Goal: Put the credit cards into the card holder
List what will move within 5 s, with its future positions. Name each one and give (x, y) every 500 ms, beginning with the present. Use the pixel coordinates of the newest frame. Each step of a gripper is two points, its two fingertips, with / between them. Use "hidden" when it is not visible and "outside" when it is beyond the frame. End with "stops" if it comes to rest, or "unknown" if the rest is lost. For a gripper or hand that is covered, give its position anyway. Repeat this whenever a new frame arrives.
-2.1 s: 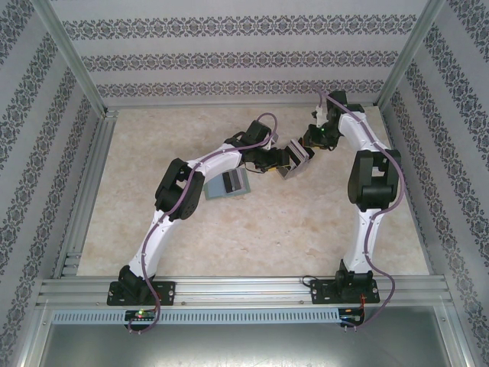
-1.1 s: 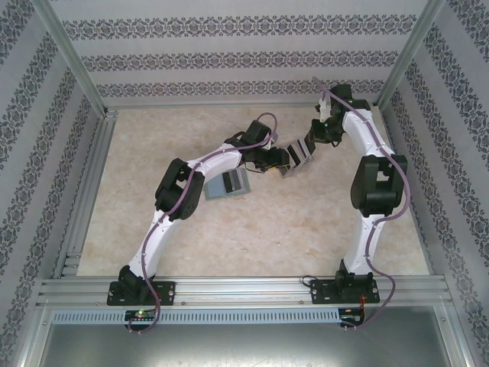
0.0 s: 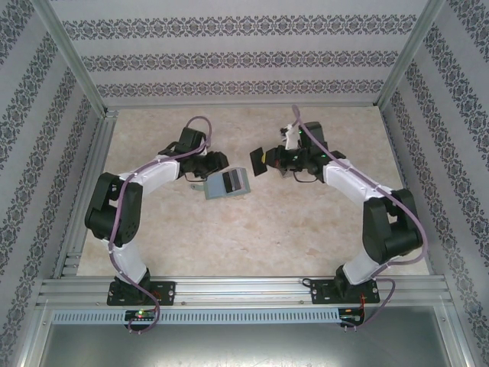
black credit card: (258, 161) (244, 173) (234, 179) (231, 180) (231, 180) (229, 180) (228, 180) (228, 180) (229, 180) (226, 181) (223, 182)
robot's left gripper: (217, 170)/(227, 165) (204, 184)/(214, 180) (199, 189)/(206, 186) (200, 189)/(206, 186) (201, 189)/(207, 186) (203, 189)/(207, 187) stops
robot's right gripper: (264, 159)/(264, 159) (247, 175)/(248, 176) (234, 177)/(235, 177) (235, 178)/(236, 178) (233, 177)/(234, 177) (231, 178)/(232, 178) (228, 178)/(229, 179) (227, 182)/(233, 182) (236, 177)/(238, 177) (236, 180)/(238, 180) (230, 182)/(232, 181)

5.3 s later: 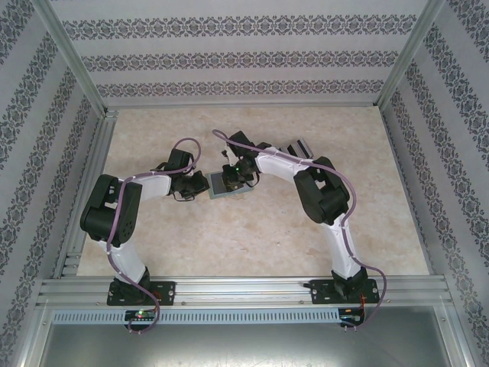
robot's left gripper: (206, 189)/(208, 187) (206, 188)/(208, 187) (208, 189)/(210, 188) (202, 185)/(211, 181) (204, 187)/(213, 182) (206, 189)/(214, 185) (207, 189)/(213, 186) (207, 188)/(213, 185) (206, 184)/(212, 182) (206, 167)/(211, 165) (217, 168)/(222, 166)
robot's right gripper: (226, 183)/(228, 183) (225, 183)/(227, 183) (236, 180)/(239, 180) (252, 165)/(259, 165) (255, 176)/(265, 178) (249, 174)/(258, 177) (245, 171)/(253, 174) (226, 168)/(234, 171) (219, 174)/(227, 176) (219, 181)/(225, 182) (219, 183)/(225, 184)

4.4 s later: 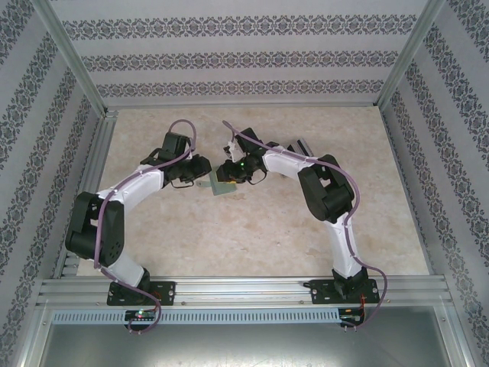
green card holder wallet: (222, 180) (222, 180) (219, 180) (215, 180) (213, 179) (211, 182) (211, 184) (216, 189) (222, 190) stops
robot's left gripper: (205, 171)/(210, 169) (217, 165)/(221, 163) (210, 174)/(214, 172) (205, 176)/(209, 174) (203, 186)/(207, 184) (204, 179)/(211, 174) (200, 182)/(206, 178) (209, 194)/(215, 189) (209, 189)/(216, 185) stops
robot's right gripper: (218, 180)/(225, 181) (219, 183)/(225, 184) (221, 182)/(227, 182) (221, 193)/(227, 194) (223, 162)/(228, 164) (235, 175)/(242, 177) (224, 203)/(231, 203) (230, 182)/(237, 184) (240, 184)/(248, 185) stops

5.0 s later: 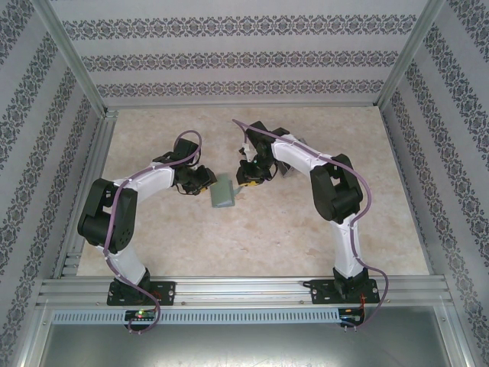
green card holder wallet: (222, 190) (223, 190) (224, 190) (229, 190) stops
robot's left gripper: (207, 188)/(214, 183) (206, 191)/(214, 186) (209, 192)/(216, 188) (217, 194)/(224, 190) (219, 193)/(227, 190) stops
robot's right gripper: (241, 185)/(246, 185) (242, 187)/(245, 187) (242, 185)/(243, 185) (240, 180)/(241, 180) (235, 185)/(235, 185) (234, 187)/(234, 187) stops

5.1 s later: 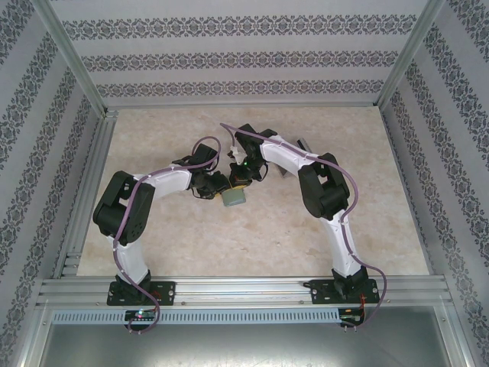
green card holder wallet: (232, 190) (237, 192) (243, 195) (254, 196) (254, 196) (254, 196) (254, 196) (255, 186) (257, 175) stops
robot's left gripper: (221, 193)/(228, 190) (216, 192)/(226, 187) (196, 174)/(211, 167) (177, 175)/(194, 166) (184, 175)/(200, 166) (211, 182)/(226, 174) (219, 182)/(234, 175) (218, 182)/(233, 175) (203, 170)/(219, 163) (170, 156)/(192, 147) (131, 162)/(158, 149)
robot's right gripper: (234, 188)/(234, 188) (234, 188)/(235, 188) (247, 194)/(249, 193) (250, 189)/(257, 187) (250, 181)/(252, 180) (255, 192)/(257, 192) (251, 195)/(253, 195) (253, 187)/(254, 186) (252, 169)/(257, 168) (267, 131)/(286, 125) (305, 143)/(335, 142)

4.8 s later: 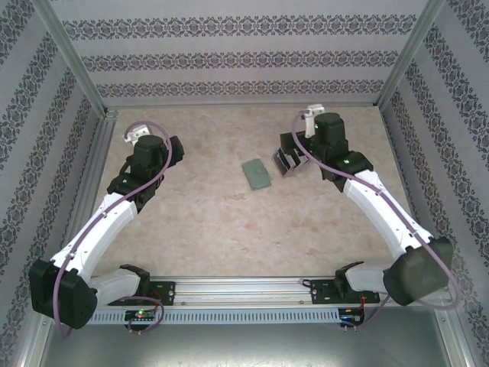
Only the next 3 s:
robot's left gripper: (145, 154)/(172, 142) (126, 175)/(154, 164) (121, 183)/(147, 172) (133, 177)/(160, 173) (142, 168)/(169, 168) (147, 170)/(173, 171) (147, 170)/(173, 171)
robot's right gripper: (287, 135)/(316, 129) (318, 150)/(348, 151) (332, 172)/(361, 177) (325, 170)/(353, 173) (317, 173)/(344, 174) (317, 164)/(344, 165) (317, 166)/(344, 166)

